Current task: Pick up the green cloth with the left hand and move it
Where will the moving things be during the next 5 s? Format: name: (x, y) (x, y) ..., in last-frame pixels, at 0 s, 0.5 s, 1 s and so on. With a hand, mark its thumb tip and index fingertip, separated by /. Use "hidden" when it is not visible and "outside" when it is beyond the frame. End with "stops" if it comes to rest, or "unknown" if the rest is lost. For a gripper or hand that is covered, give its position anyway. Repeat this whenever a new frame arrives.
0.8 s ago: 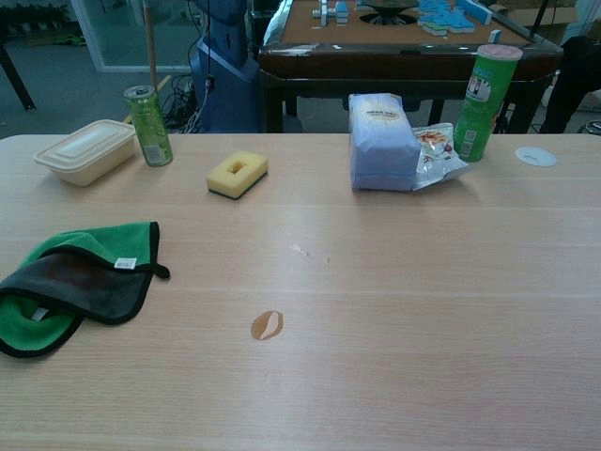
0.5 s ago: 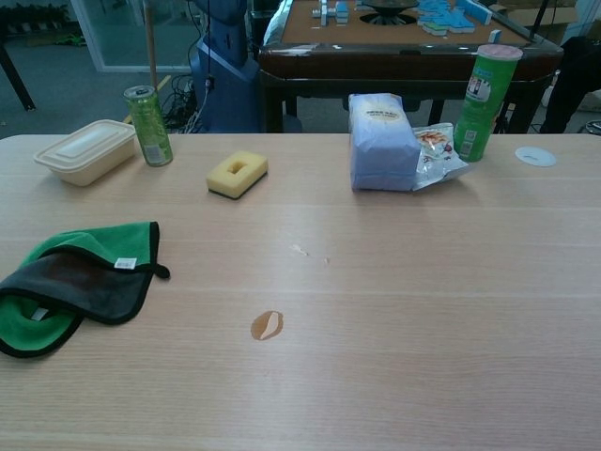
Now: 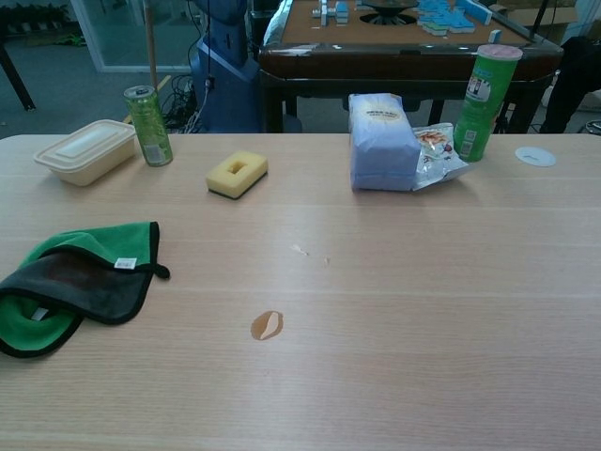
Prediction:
green and black cloth: (73, 284) (73, 284) (74, 284) (75, 284) (69, 293) (83, 280) (145, 290) (206, 323) (207, 331) (214, 336) (253, 366)
left robot hand: outside outside (2, 289)/(68, 222) (16, 299)/(86, 232) (43, 300)/(64, 266) (77, 275)/(79, 242) (147, 277)/(145, 243) (216, 312)/(219, 278) (216, 319)/(223, 289) (233, 331)/(239, 302) (281, 374)/(287, 341)

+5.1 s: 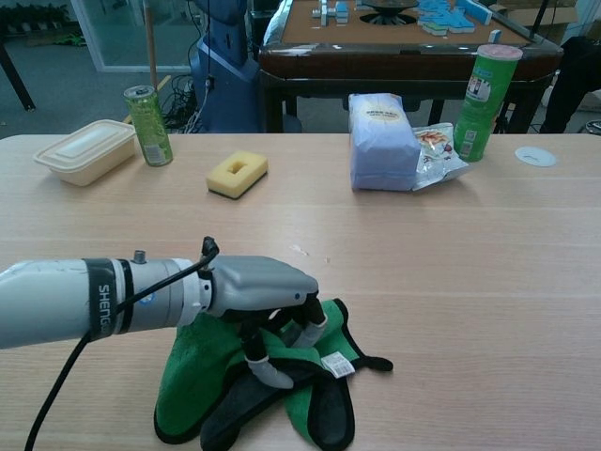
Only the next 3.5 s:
green and black cloth: (262, 373) (263, 364) (239, 311) (198, 257) (161, 210) (153, 232) stops
left robot hand: (291, 384)/(298, 350) (285, 360)/(293, 330) (255, 303)/(262, 273) (209, 234)/(211, 208) (176, 183)/(179, 150) (149, 182)/(180, 112) (88, 176)/(115, 93) outside

